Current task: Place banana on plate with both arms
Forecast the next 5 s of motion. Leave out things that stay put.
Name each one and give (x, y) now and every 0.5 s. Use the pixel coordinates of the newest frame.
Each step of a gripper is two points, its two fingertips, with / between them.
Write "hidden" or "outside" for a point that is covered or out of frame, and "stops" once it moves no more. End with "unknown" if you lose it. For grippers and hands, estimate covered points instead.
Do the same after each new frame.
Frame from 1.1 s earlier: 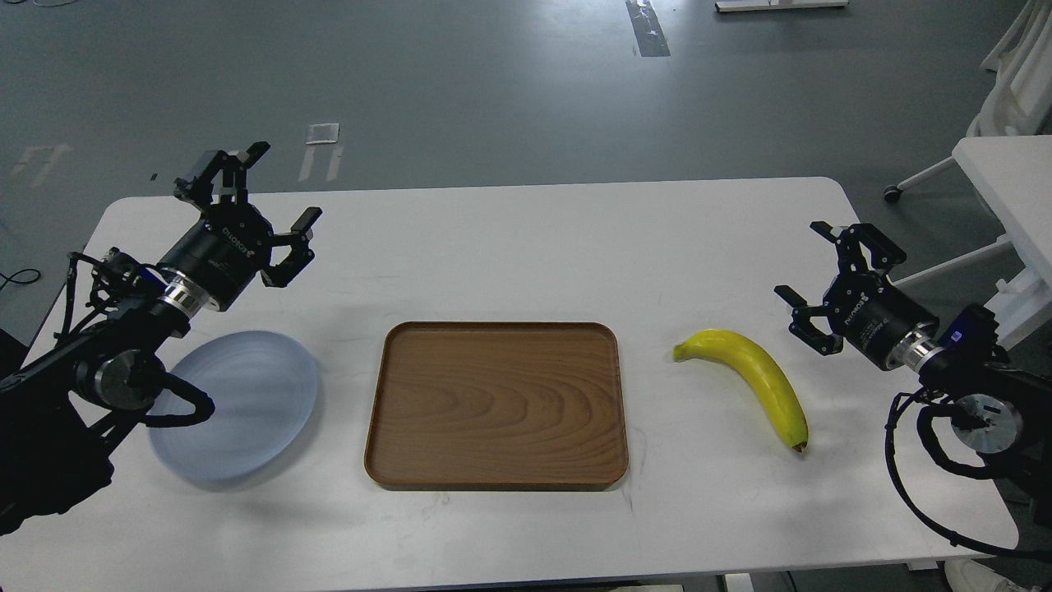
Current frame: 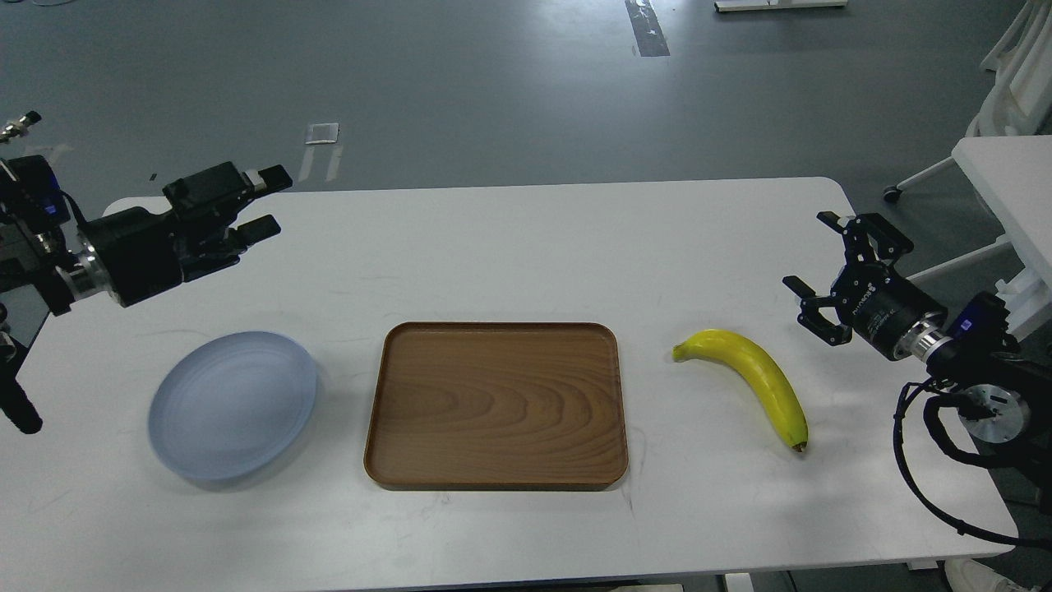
light blue plate: (233, 406) (233, 406) (233, 406) (236, 402) (251, 380) (386, 283) (488, 359) (500, 391) (510, 396) stops
robot's left gripper: (289, 193)/(272, 228) (223, 356)/(170, 342) (198, 383)/(152, 379) (180, 393)/(180, 393) (192, 357)/(192, 357) (333, 251)/(333, 251) (457, 313)/(457, 313) (463, 341)/(453, 336) (496, 312)/(449, 299) (345, 114)/(367, 178) (238, 165)/(288, 222)
robot's right gripper: (829, 212)/(794, 271) (813, 213)/(779, 272) (813, 208)/(778, 267) (814, 208)/(779, 267) (813, 208)/(778, 267) (815, 207)/(780, 266) (817, 207)/(782, 266) (818, 207)/(783, 266) (817, 206)/(782, 265) (817, 208)/(782, 267) (783, 182)/(772, 244)

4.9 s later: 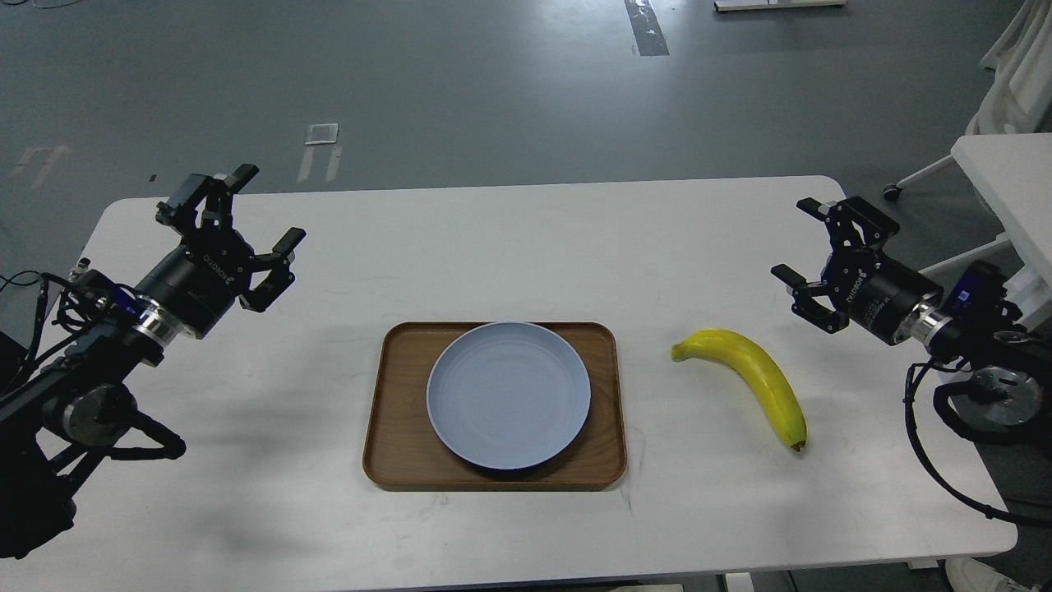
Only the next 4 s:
yellow banana: (754, 377) (754, 377) (754, 375) (754, 371) (750, 344) (651, 348) (545, 363) (524, 377) (523, 378)
robot's right gripper: (797, 192)/(775, 255) (727, 261)/(774, 270) (755, 375)/(805, 354) (753, 380)/(772, 371) (751, 330)/(762, 326) (577, 334)/(589, 329) (525, 374)/(544, 367) (526, 375)/(575, 359) (567, 210)/(604, 246)

